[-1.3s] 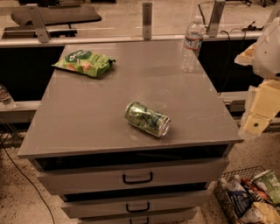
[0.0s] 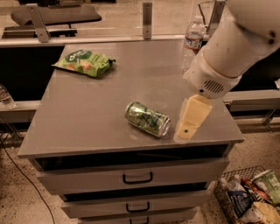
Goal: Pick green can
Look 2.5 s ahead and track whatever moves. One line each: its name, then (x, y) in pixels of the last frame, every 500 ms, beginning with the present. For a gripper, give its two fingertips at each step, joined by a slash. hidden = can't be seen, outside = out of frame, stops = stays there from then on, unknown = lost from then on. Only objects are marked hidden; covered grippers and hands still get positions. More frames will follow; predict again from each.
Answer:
green can: (147, 119) (147, 119) (147, 120) (147, 120) (148, 110) (149, 99)
robot gripper: (181, 141)/(185, 77) (158, 145)/(169, 87) (144, 143)/(158, 98) (139, 137)/(150, 110) (141, 124)/(148, 102) (142, 113)/(147, 91)

